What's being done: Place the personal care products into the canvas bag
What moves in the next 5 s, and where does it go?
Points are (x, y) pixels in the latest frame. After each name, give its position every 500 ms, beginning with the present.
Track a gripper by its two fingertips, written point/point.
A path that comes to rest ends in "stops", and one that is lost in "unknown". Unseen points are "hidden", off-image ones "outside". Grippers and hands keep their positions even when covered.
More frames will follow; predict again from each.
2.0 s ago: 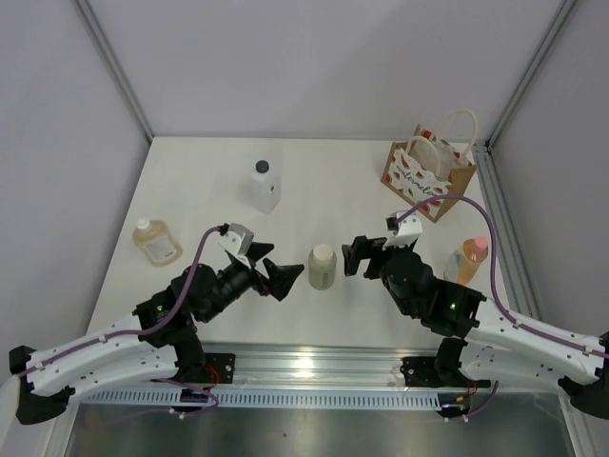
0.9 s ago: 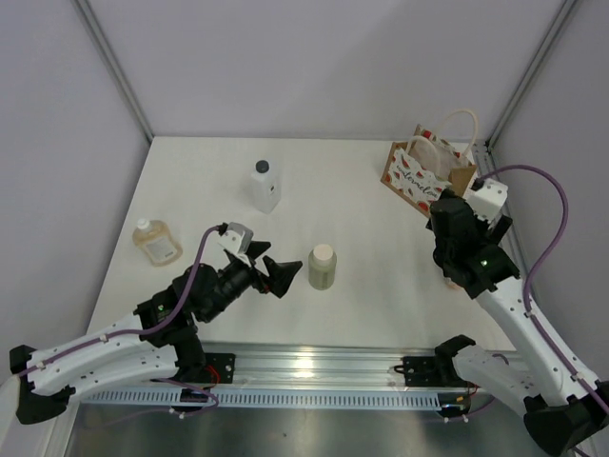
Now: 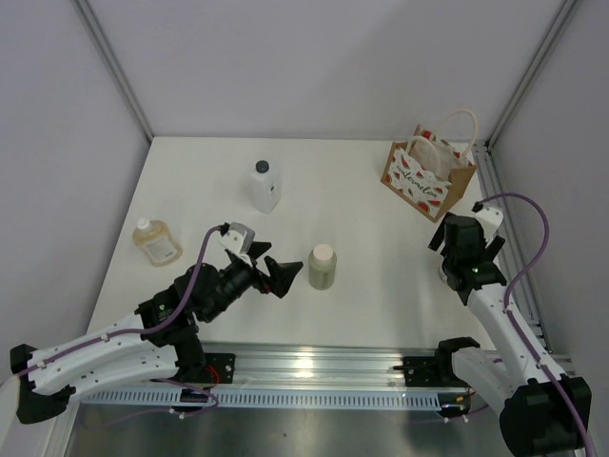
peach bottle with pink cap: (459, 259) (444, 249) (437, 242) (434, 237) (425, 232) (403, 234) (394, 234) (394, 233) (400, 223) (431, 189) (450, 154)
robot's right gripper: (445, 238)/(476, 254) (434, 232)/(460, 242) (429, 228)/(448, 232) (424, 224)/(442, 227) (421, 216)/(440, 218) (388, 220)/(406, 218) (381, 218)/(407, 215) (380, 223)/(403, 222) (383, 223)/(400, 223) (435, 168)/(456, 171) (461, 130)/(483, 134)

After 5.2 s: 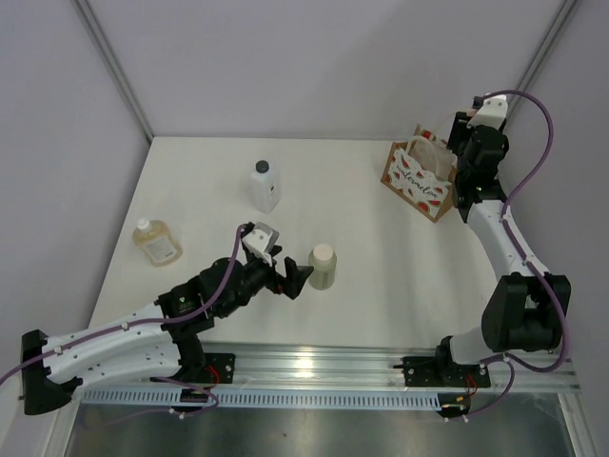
peach bottle with pink cap: (460, 137) (446, 139) (443, 140) (443, 155) (445, 162) hidden hidden (449, 179) hidden (449, 179) (449, 179)
robot's left gripper: (282, 247)/(312, 266) (281, 247)/(311, 266) (281, 247)/(310, 265) (280, 246)/(310, 265) (278, 245)/(308, 264) (278, 245)/(308, 264) (276, 244)/(306, 263) (276, 244)/(306, 263) (274, 242)/(304, 260) (258, 239)/(291, 252) (257, 237)/(290, 250)
robot's right gripper: (461, 126)/(483, 129) (443, 130)/(463, 132) (439, 127)/(457, 129) (439, 147)/(457, 149) (442, 155)/(459, 158) (448, 160)/(465, 164) (448, 154)/(466, 159) (455, 133)/(479, 143) (408, 138)/(440, 144) (317, 247)/(343, 230) (301, 266)/(326, 246)

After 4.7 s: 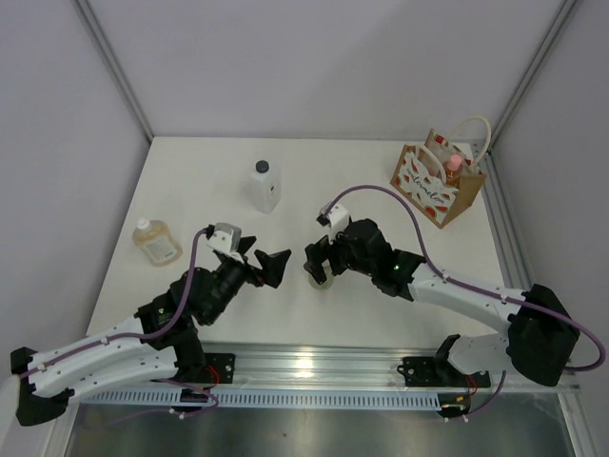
green bottle with cream cap: (323, 268) (322, 268) (323, 268) (357, 235) (426, 164) (450, 132) (441, 137) (433, 143) (431, 153) stops
robot's right gripper: (305, 265)/(330, 245) (304, 273)/(328, 253) (308, 271)/(326, 257) (338, 246)/(361, 235) (427, 135)/(456, 136) (449, 115)/(476, 119) (433, 126)/(458, 128) (424, 129)/(449, 129) (422, 143)/(446, 142) stops

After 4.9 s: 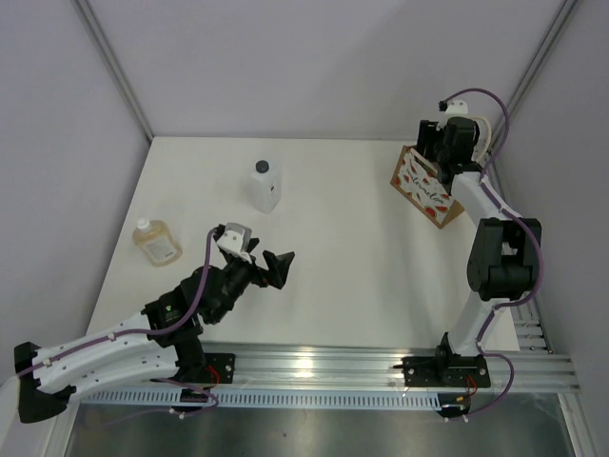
robot's left gripper: (259, 239)/(292, 251) (259, 239)/(292, 252) (258, 239)/(291, 252) (258, 239)/(291, 252) (258, 239)/(291, 252) (258, 239)/(291, 252) (259, 239)/(292, 253) (256, 238)/(289, 250) (231, 238)/(262, 246) (227, 239)/(257, 245) (227, 239)/(257, 245)
robot's right gripper: (419, 143)/(443, 144) (415, 148)/(439, 150) (416, 160)/(439, 164) (417, 161)/(439, 166) (416, 161)/(439, 166) (416, 155)/(441, 162) (423, 126)/(450, 133) (328, 140)/(358, 131) (261, 182)/(292, 174) (242, 173)/(274, 169) (261, 181)/(282, 179)

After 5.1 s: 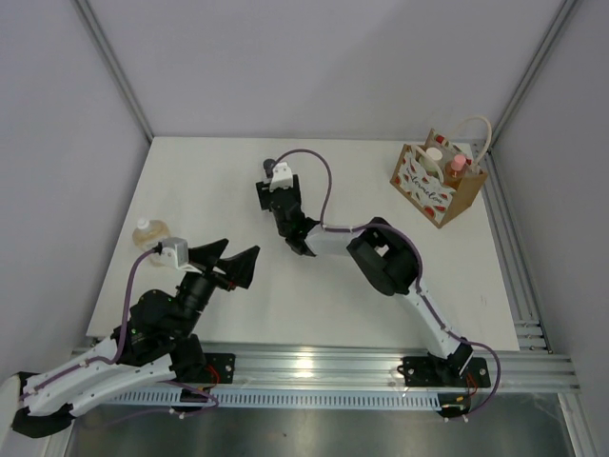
clear bottle with dark cap: (272, 187) (279, 183) (279, 183) (279, 183) (281, 182) (328, 196) (351, 205) (345, 217) (344, 222) (346, 222) (356, 211)
robot's right gripper: (267, 187)/(287, 182) (267, 178)/(290, 169) (261, 158)/(285, 150) (259, 167)/(283, 159) (266, 167)/(280, 162) (325, 186)/(338, 179) (345, 193)/(357, 184) (336, 212)/(347, 204) (330, 211)/(346, 200) (338, 213)/(349, 207) (345, 206)/(357, 198)

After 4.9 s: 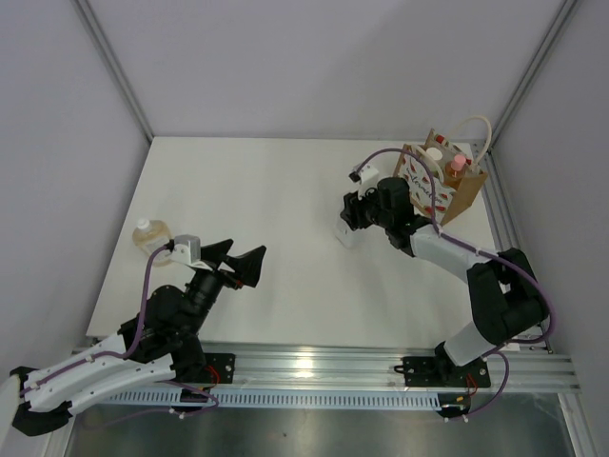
clear bottle with dark cap: (349, 223) (399, 127) (471, 114) (470, 133) (470, 156) (467, 163) (464, 171) (460, 178) (460, 179) hidden (460, 179)
robot's left gripper: (232, 239)/(263, 245) (233, 239)/(264, 245) (237, 240)/(268, 247) (242, 242)/(274, 249) (242, 242)/(273, 249) (241, 241)/(273, 249) (241, 241)/(273, 249) (241, 241)/(273, 249) (241, 241)/(273, 249) (232, 236)/(266, 238) (170, 221)/(201, 199)
robot's right gripper: (342, 213)/(354, 205) (388, 125)/(404, 117) (467, 86)/(487, 82) (468, 108)/(487, 103) (468, 136)/(485, 132) (466, 141)/(482, 137) (461, 152)/(476, 150) (459, 151)/(478, 149) (470, 133)/(491, 135) (395, 125)/(419, 130) (332, 251)/(350, 247)

